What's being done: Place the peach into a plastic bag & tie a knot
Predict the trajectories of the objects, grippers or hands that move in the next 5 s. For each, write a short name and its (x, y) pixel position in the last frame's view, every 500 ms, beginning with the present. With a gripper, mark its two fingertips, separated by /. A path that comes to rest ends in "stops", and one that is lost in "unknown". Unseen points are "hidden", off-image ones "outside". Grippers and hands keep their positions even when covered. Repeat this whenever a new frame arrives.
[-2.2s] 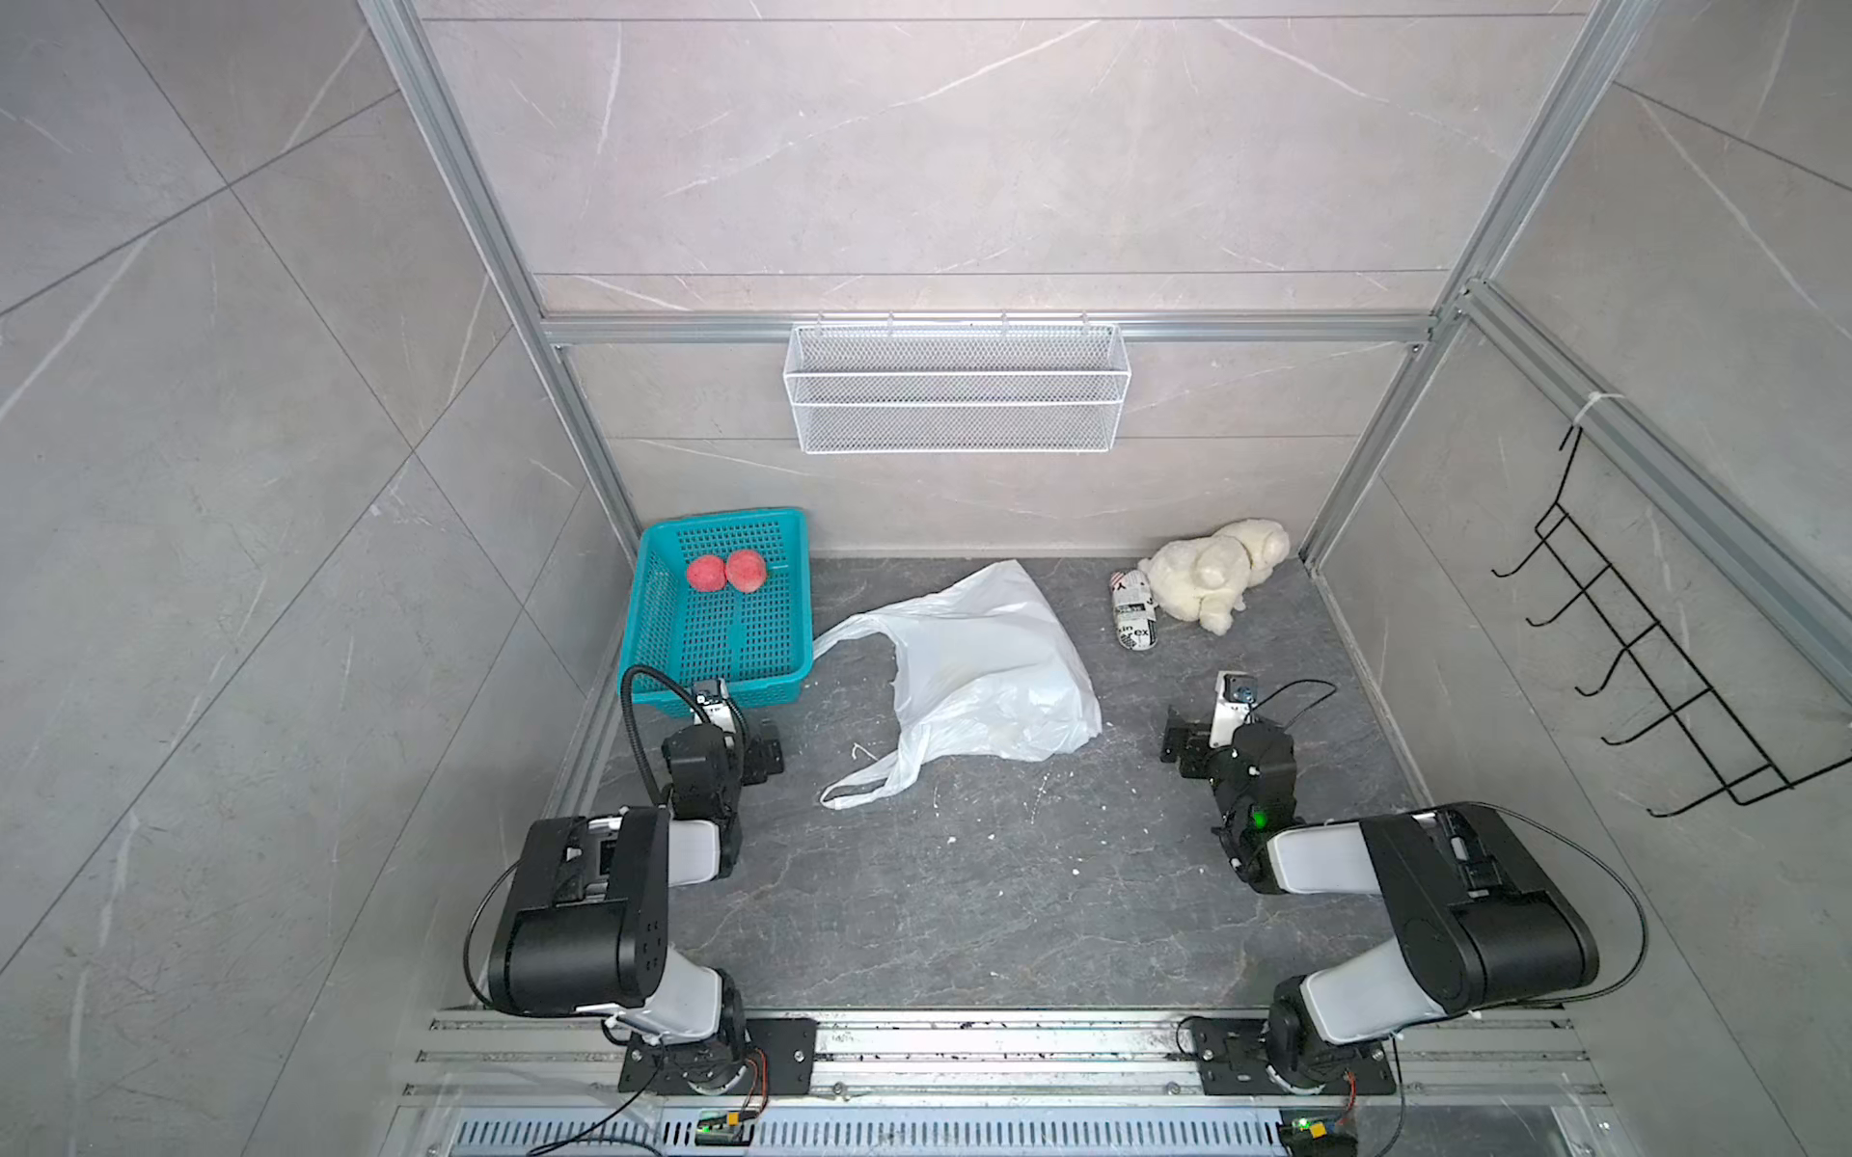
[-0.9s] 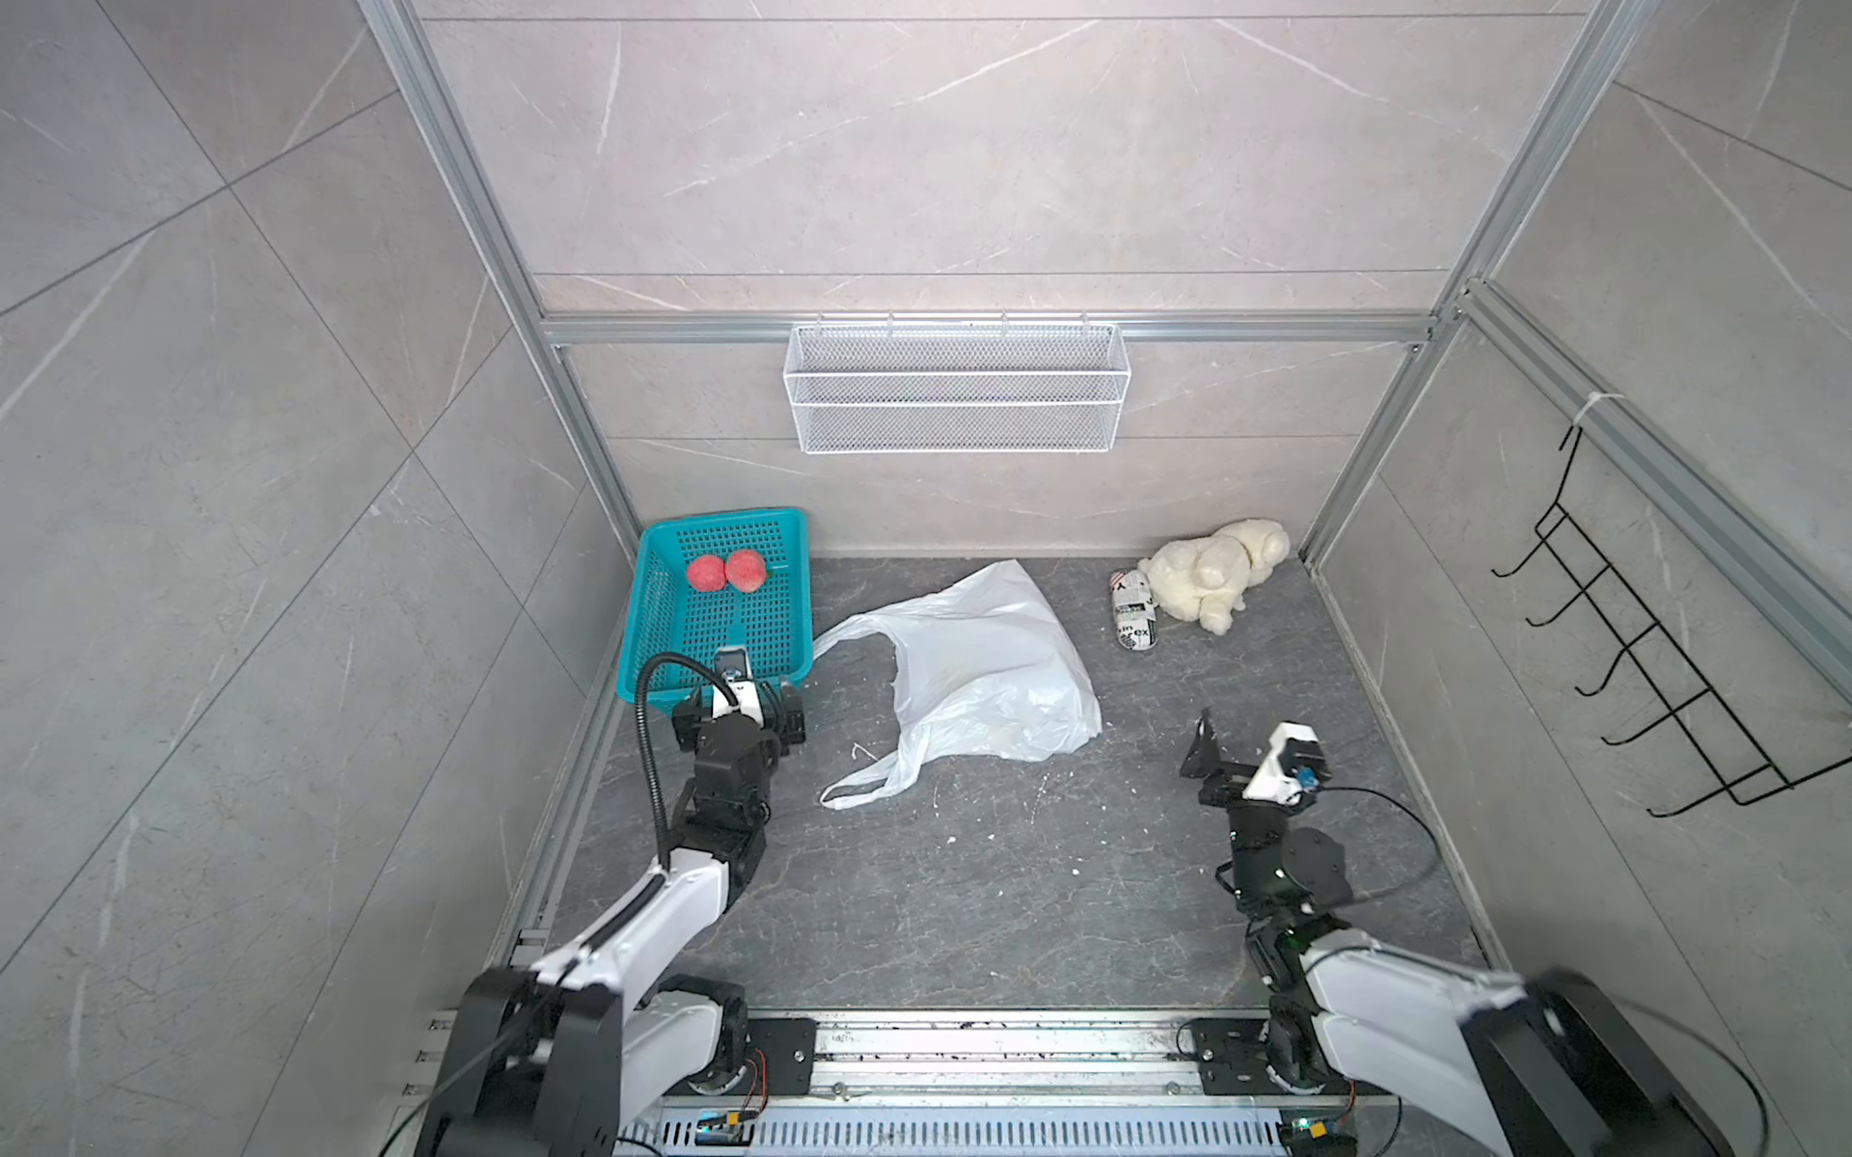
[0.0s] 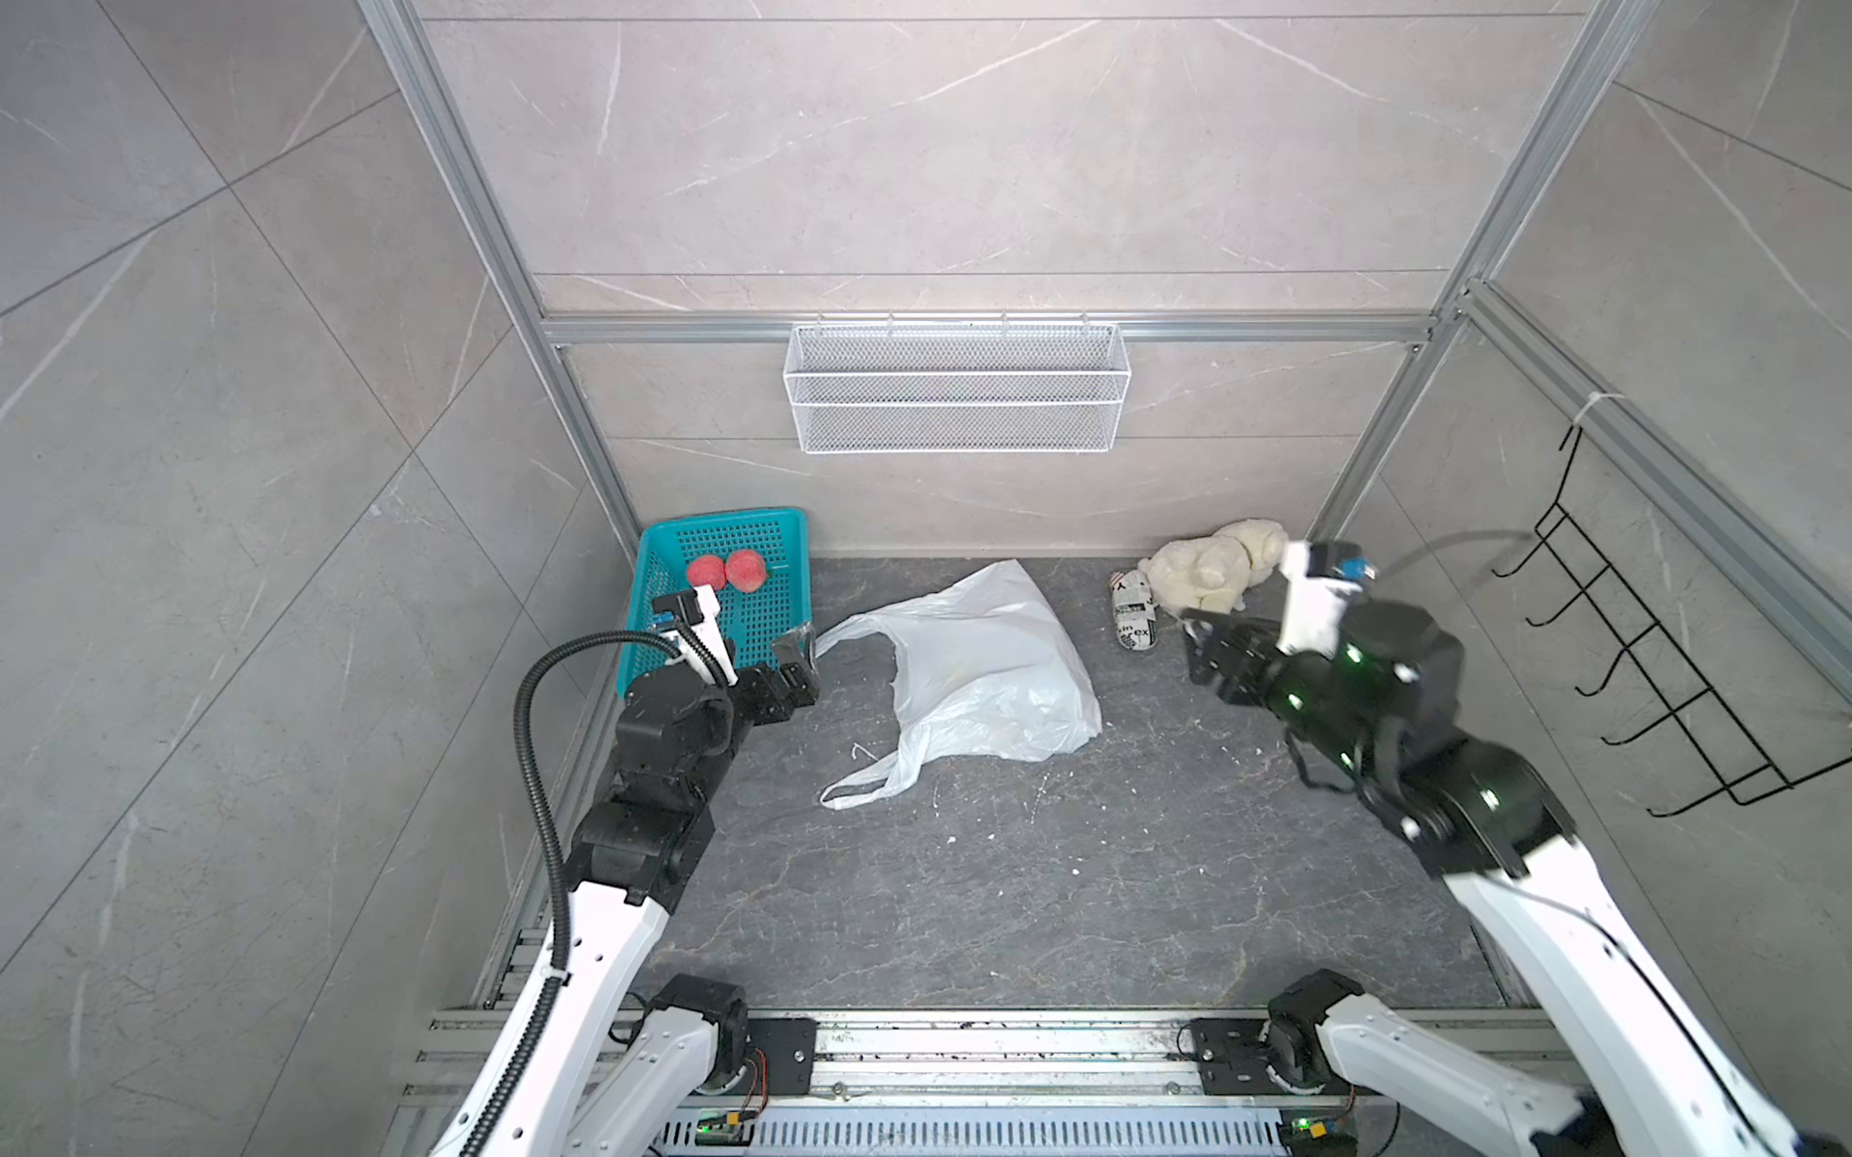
white plastic bag: (978, 674) (978, 674) (978, 674) (980, 679) (1005, 686) (1047, 690) (1088, 700) (1104, 705) (1096, 703) (1086, 690) (1048, 688)
robot's left gripper: (737, 643)/(811, 628) (743, 677)/(811, 645) (687, 691)/(756, 646) (722, 699)/(784, 658) (816, 674)/(862, 639) (914, 666)/(944, 647) (897, 717)/(921, 702) (922, 759)/(943, 719) (1019, 714)/(1036, 676) (1060, 690)/(1061, 688) (951, 626)/(952, 626)
robot's right gripper: (1177, 617)/(1241, 625) (869, 673)/(933, 649) (886, 695)/(947, 673) (909, 713)/(911, 712) (978, 647)/(979, 647) (1065, 656)/(1066, 656) (1127, 640)/(1127, 641) (1130, 630)/(1129, 631) (1132, 634)/(1132, 634) (1142, 633)/(1141, 633) (1167, 679)/(1168, 680)

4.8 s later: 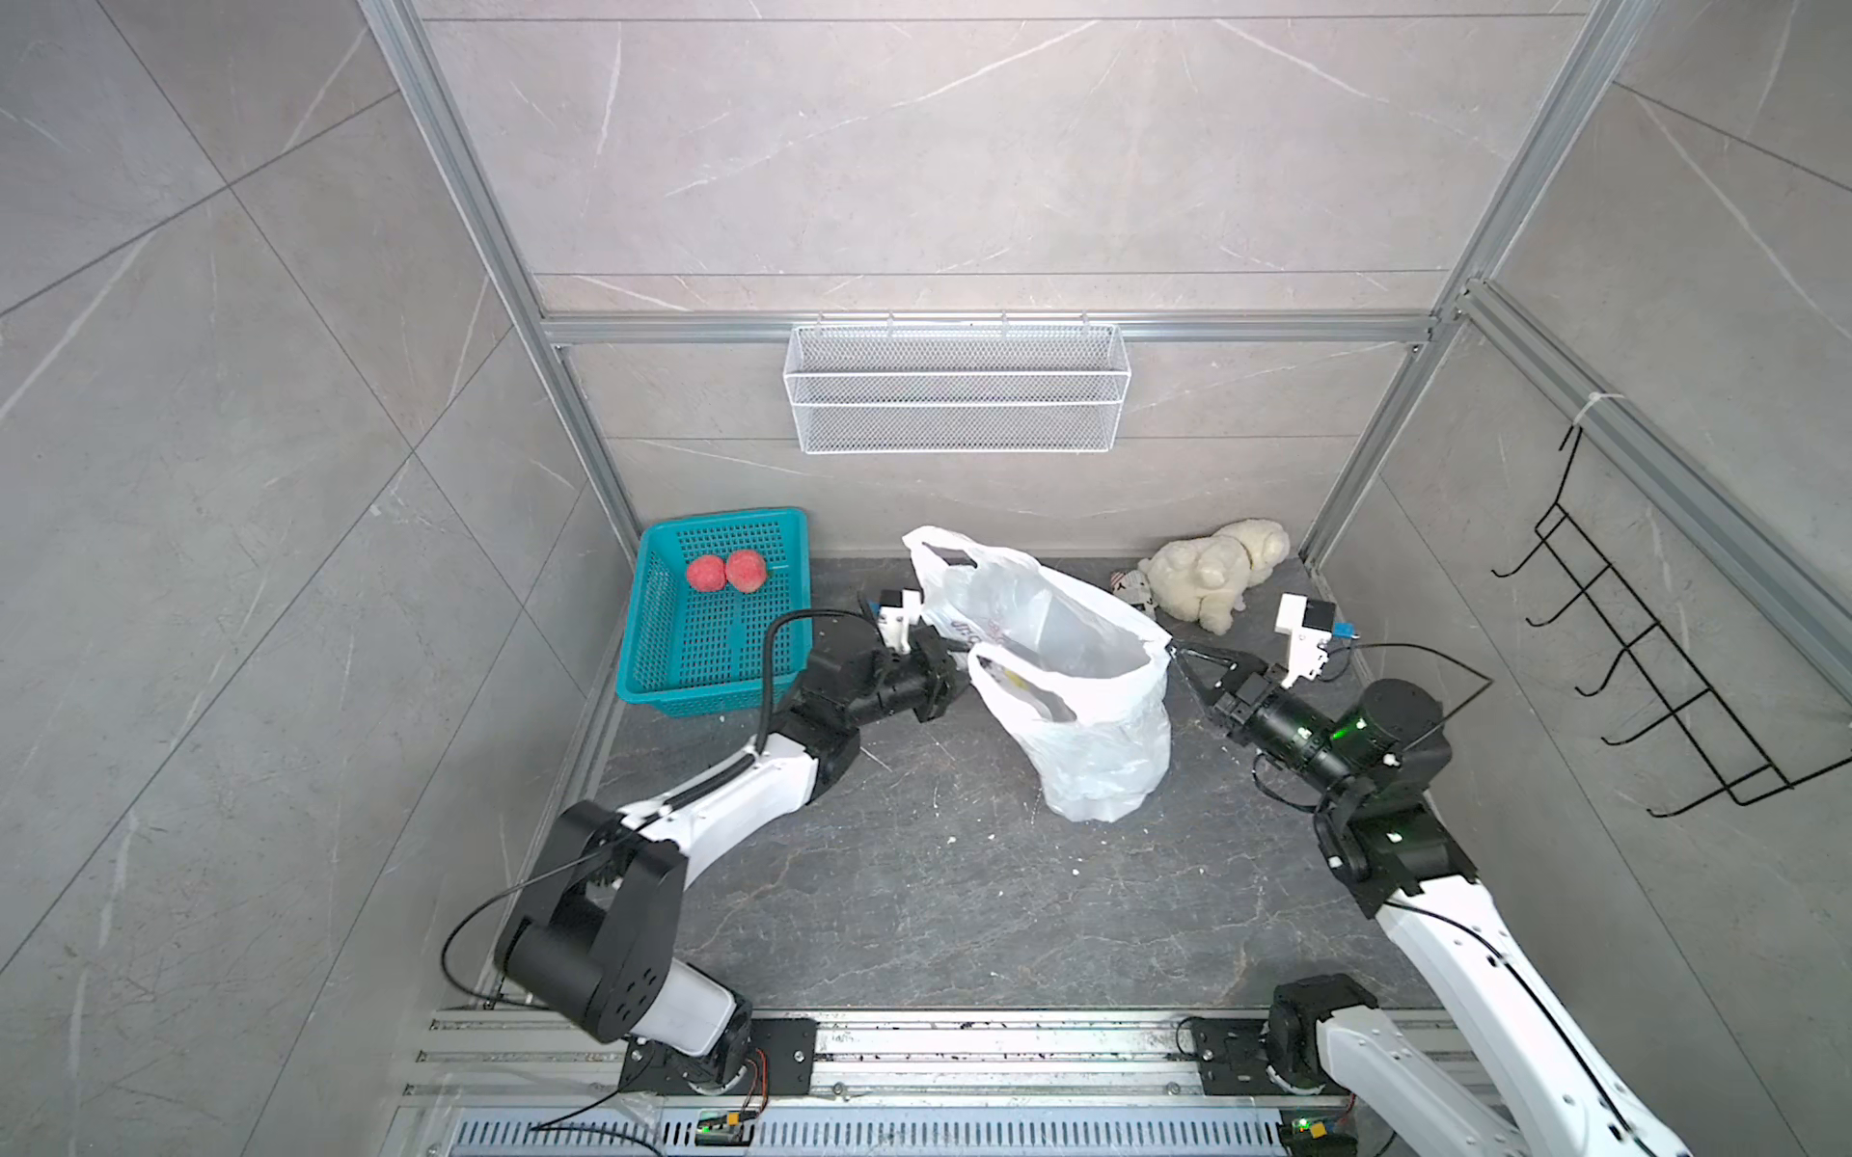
white plastic bag: (1068, 674) (1026, 704) (1004, 716) (1001, 714) (999, 720) (979, 728) stops
robot's left gripper: (997, 655)/(998, 654) (904, 648)/(905, 647) (902, 691)/(903, 691) (910, 695)/(911, 694) (912, 695)/(913, 695) (904, 684)/(912, 680) (896, 659)/(931, 626) (845, 674)/(908, 640) (709, 680)/(769, 626) (712, 608)/(757, 559) (727, 602)/(767, 559)
robot's right gripper: (1169, 645)/(1169, 645) (1167, 713)/(1168, 714) (1183, 706)/(1203, 723) (1055, 628)/(1103, 629) (1021, 610)/(1053, 605) (1059, 713)/(1061, 713) (1035, 768)/(1036, 766) (1028, 748)/(1030, 747) (1027, 759)/(1028, 758) stops

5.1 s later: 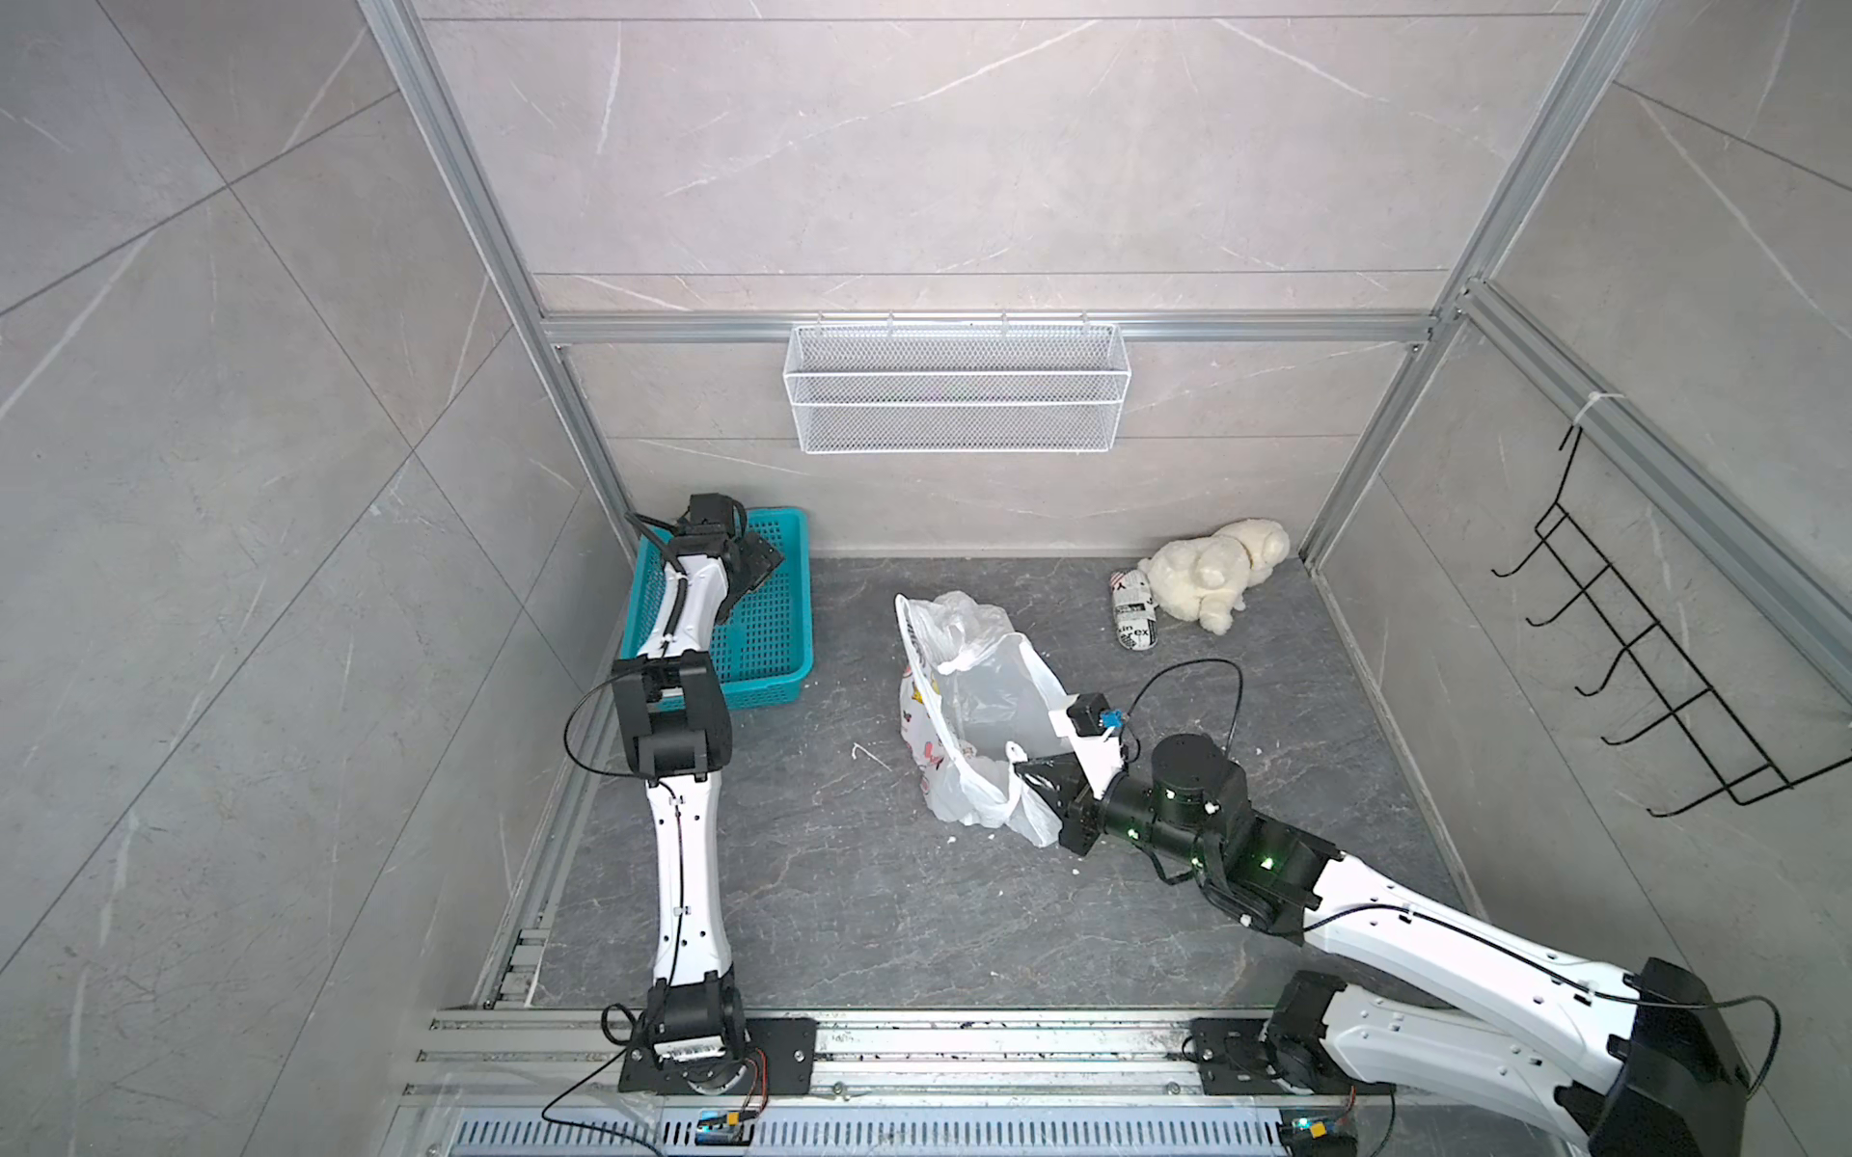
pink peach: hidden hidden hidden (755, 576) (813, 627) (869, 694) (917, 748) (962, 695) (986, 682) (1006, 718) (997, 728)
robot's left gripper: (728, 604)/(768, 561) (724, 599)/(762, 561) (730, 574)/(755, 553) (750, 580)/(771, 558) (796, 563)/(816, 536) (845, 712)/(868, 700) (916, 786)/(942, 772) (942, 692)/(973, 674) (955, 684)/(997, 666) (937, 693)/(1000, 673) (782, 738)/(870, 736)

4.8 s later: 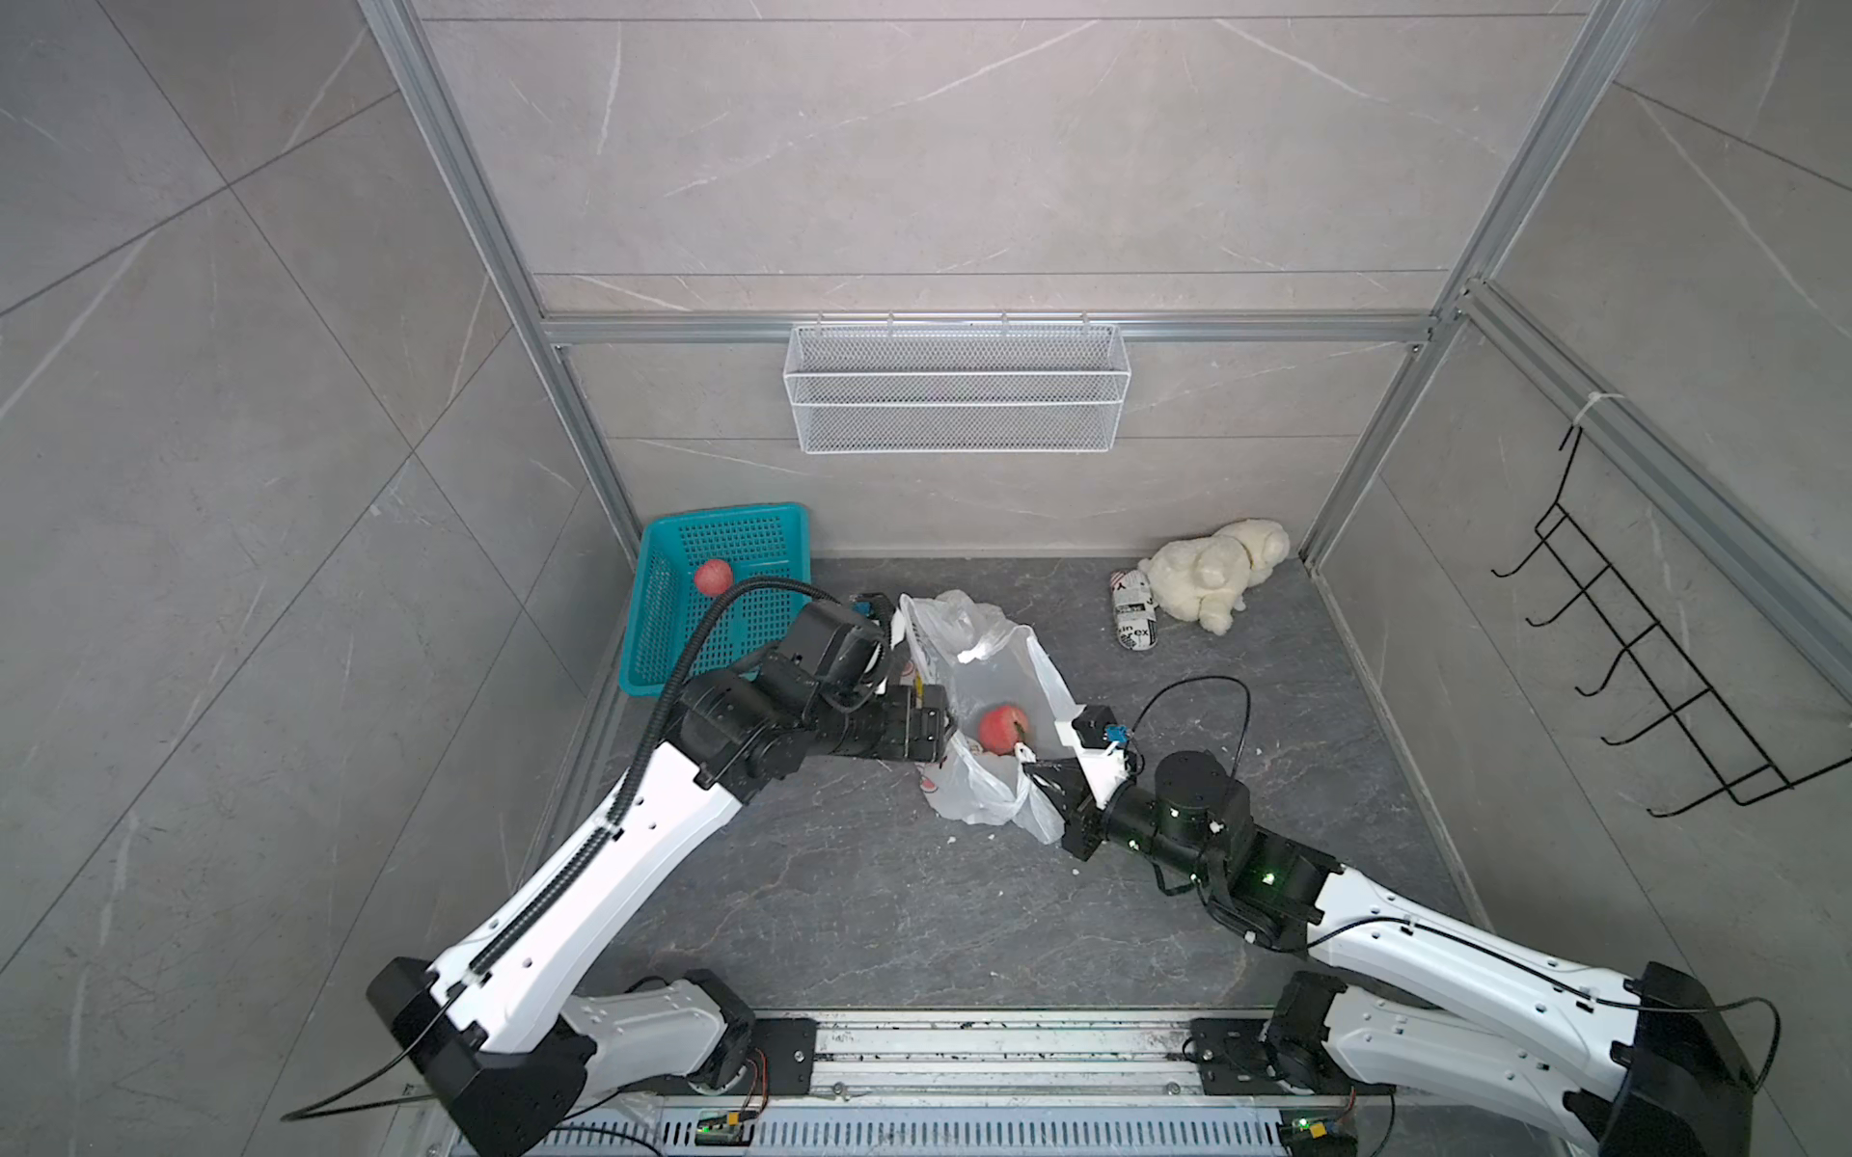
pink peach: (715, 578) (715, 578) (715, 578) hidden hidden (715, 578) (764, 550) (889, 675) (975, 712) (997, 721) (1008, 737)
robot's left gripper: (881, 720)/(954, 723) (667, 700)/(752, 663) (691, 612)/(737, 563) (694, 618)/(729, 572) (699, 596)/(728, 555) (708, 581)/(722, 561) (761, 558)/(776, 535) (891, 656)/(913, 640) (968, 741)/(994, 727) (998, 695)/(1027, 682) (973, 714)/(1023, 694)

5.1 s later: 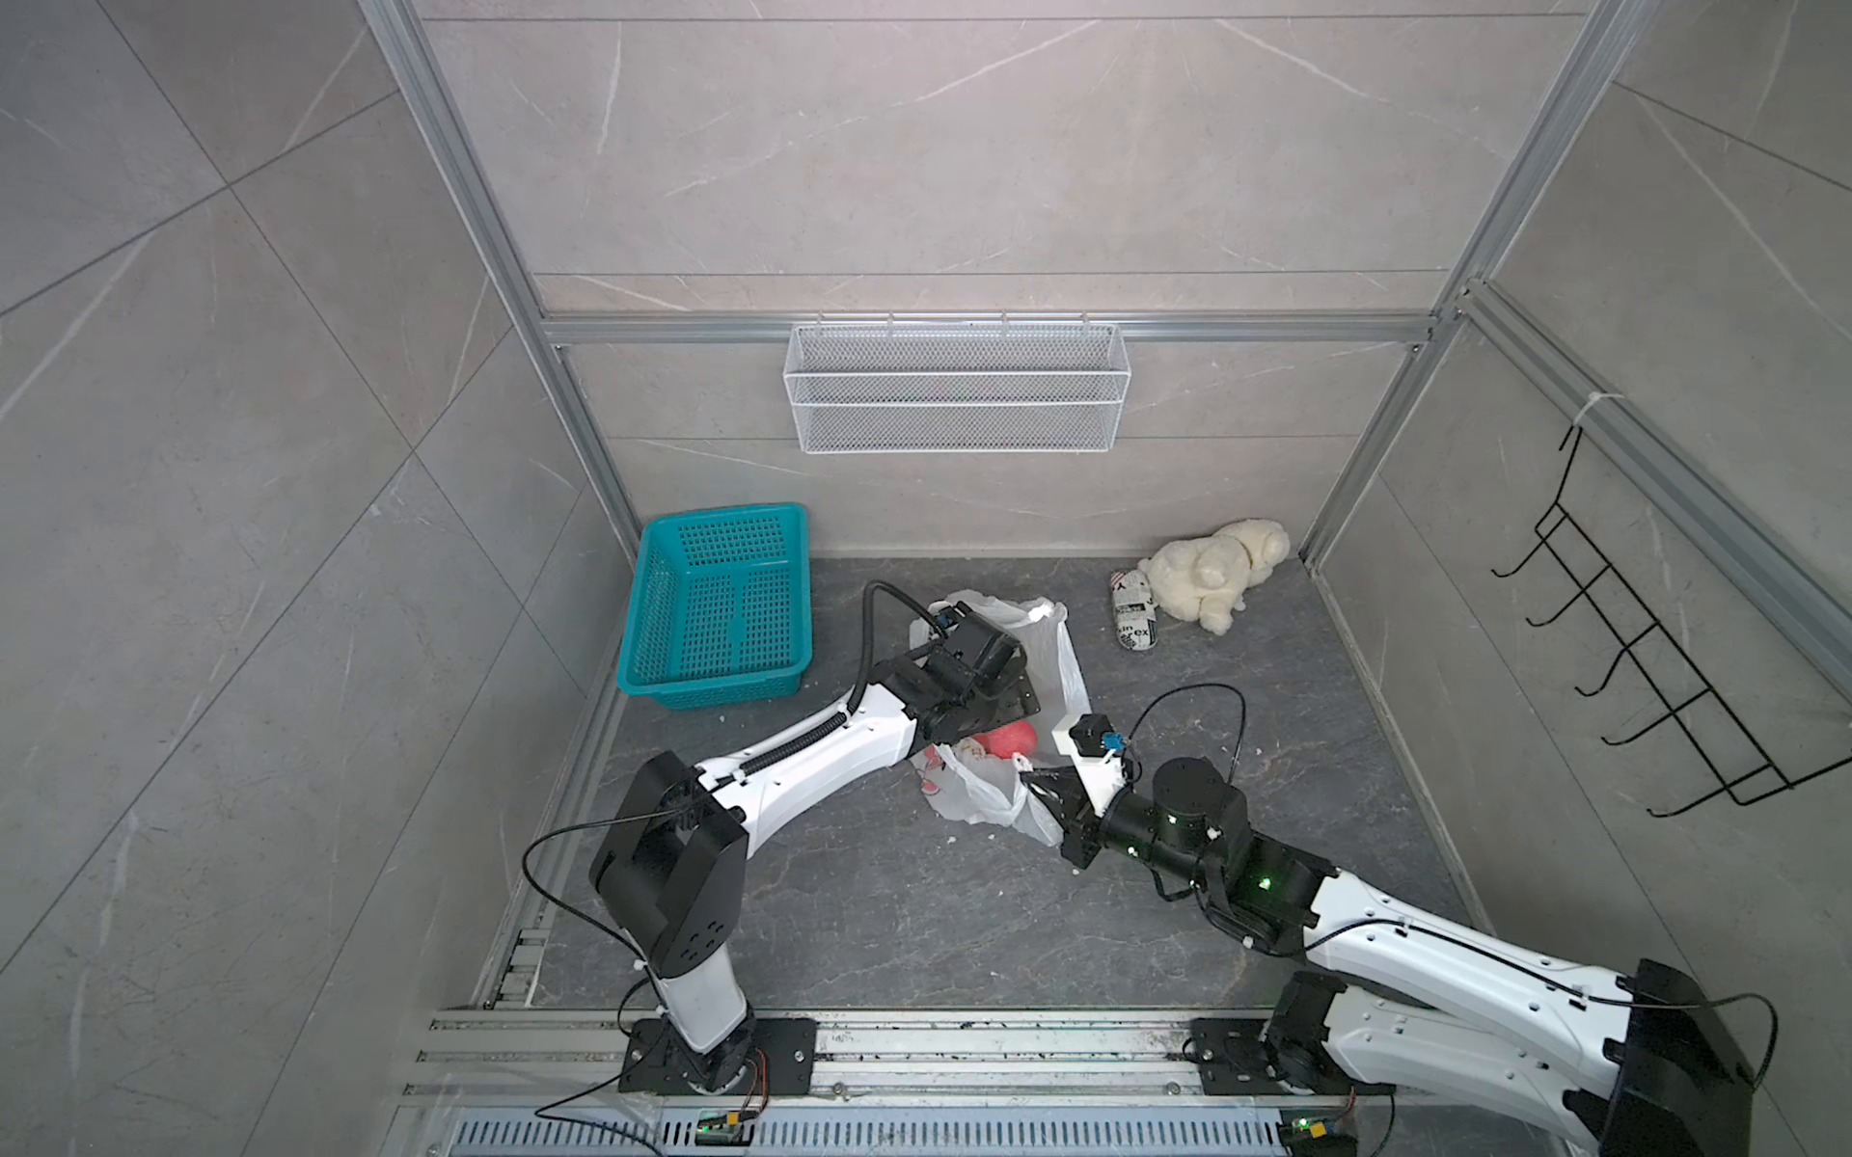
white plastic bag: (1001, 717) (1007, 714) (998, 726) (998, 726) (1001, 724) (990, 708) (970, 753) (1030, 827) (1045, 839) (1045, 856) (1045, 868)
robot's left gripper: (971, 714)/(1026, 691) (982, 713)/(1052, 712) (1005, 641)/(1087, 674) (980, 639)/(1055, 689) (1034, 639)/(1043, 646) (866, 523)/(868, 523) (743, 580)/(746, 580) (854, 733)/(856, 733) (952, 756)/(953, 757) (1023, 755)/(1024, 756) (1051, 744)/(1052, 745)
robot's right gripper: (1022, 776)/(1023, 774) (1029, 773)/(1030, 771) (1034, 771)/(1036, 769) (1035, 771)/(1037, 769) (1035, 772)/(1036, 770) (1173, 669)/(1175, 668) (1222, 590)/(1224, 590) (1184, 640)/(1185, 641) (1154, 660)/(1154, 662) (1059, 674)/(1060, 675) (1028, 691)/(1029, 691)

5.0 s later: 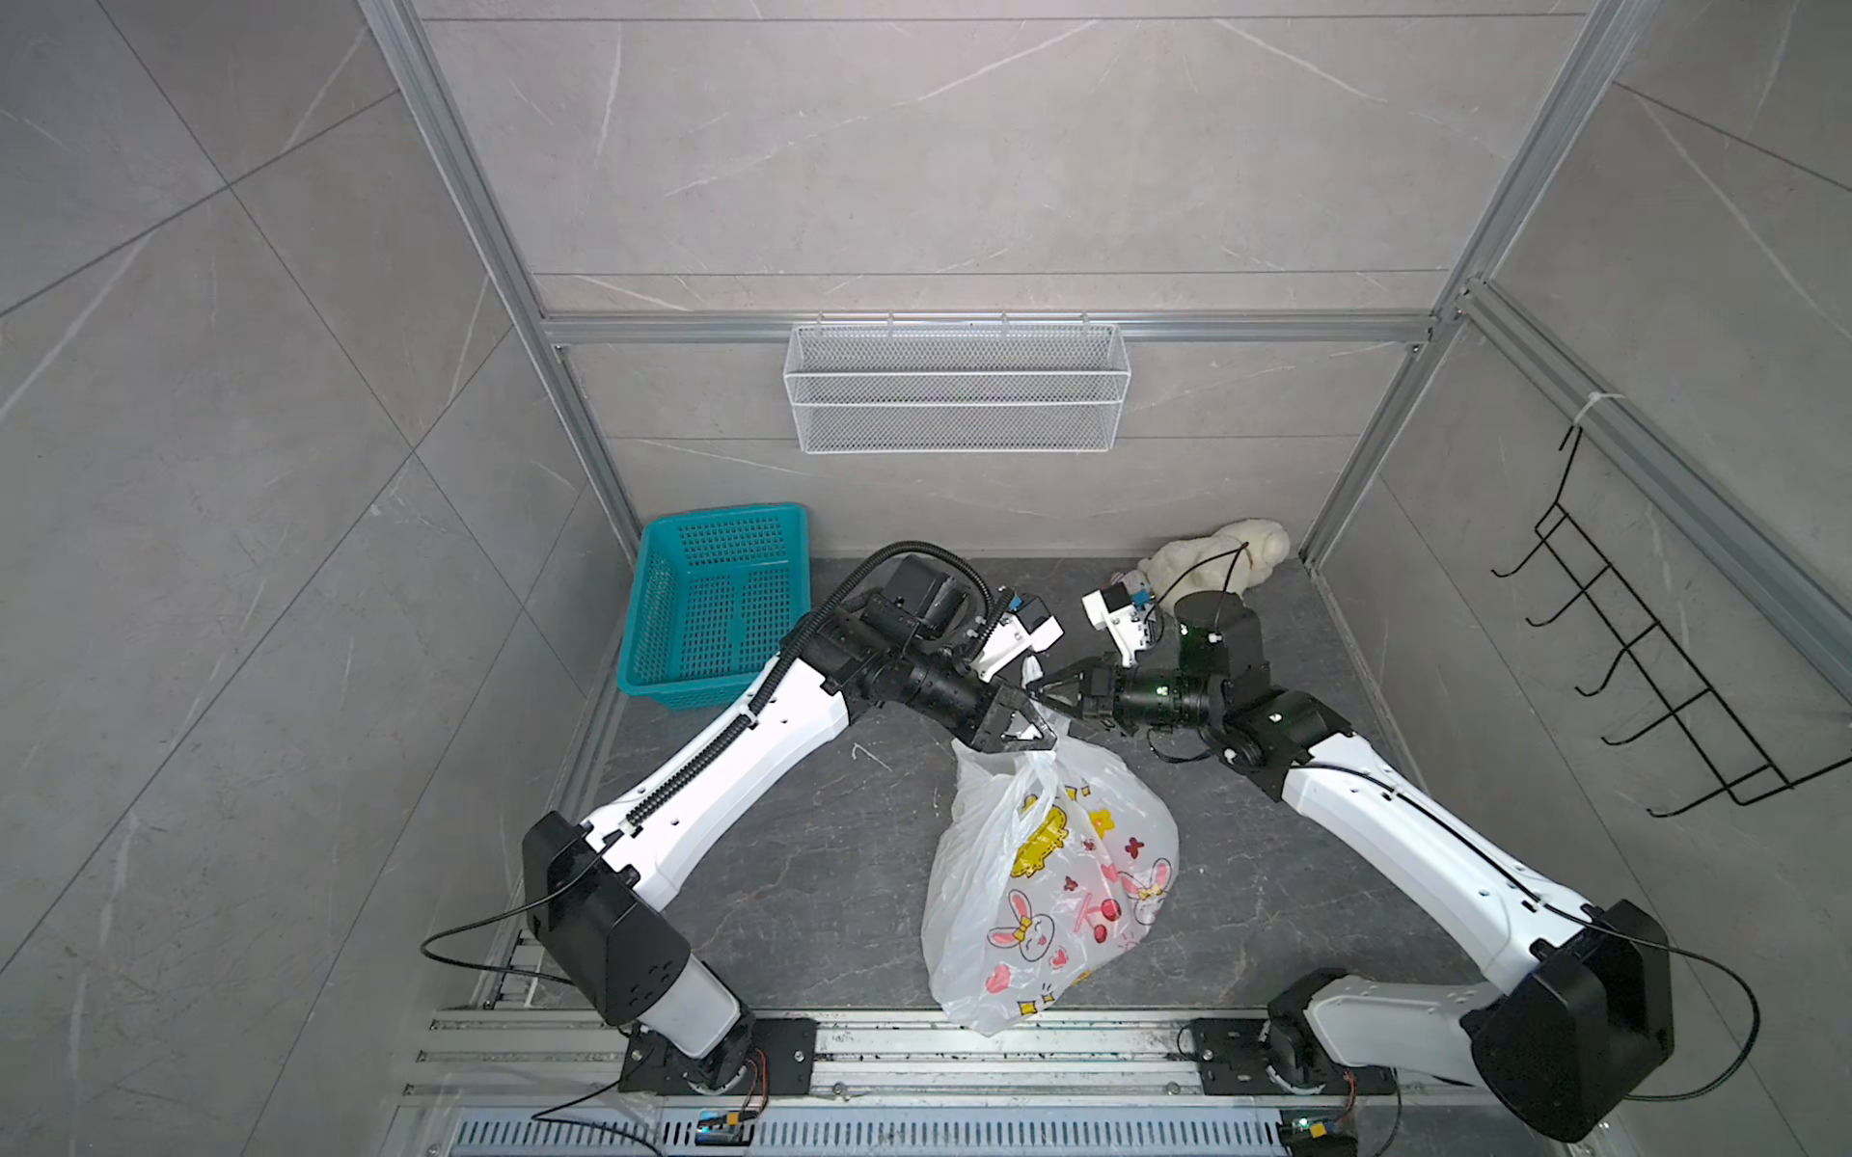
robot's left gripper: (1051, 744)/(1052, 745) (1036, 732)/(1037, 732) (1033, 738)/(1034, 739) (1030, 733)/(1031, 734) (1027, 734)/(1028, 734) (1029, 714)/(1031, 714) (1033, 715)/(1036, 715) (1031, 720)/(1034, 720) (1027, 715)/(1033, 715) (1001, 695)/(1039, 697) (884, 668)/(936, 636)
robot's right gripper: (1028, 691)/(1029, 691) (1026, 703)/(1029, 706) (1024, 706)/(1034, 717) (1025, 711)/(1035, 719) (1028, 718)/(1042, 721) (1033, 738)/(1053, 725) (1008, 748)/(1027, 725) (1017, 739)/(1040, 713) (1005, 732)/(1007, 730) (1003, 722)/(1003, 722) (1008, 713)/(1009, 713)

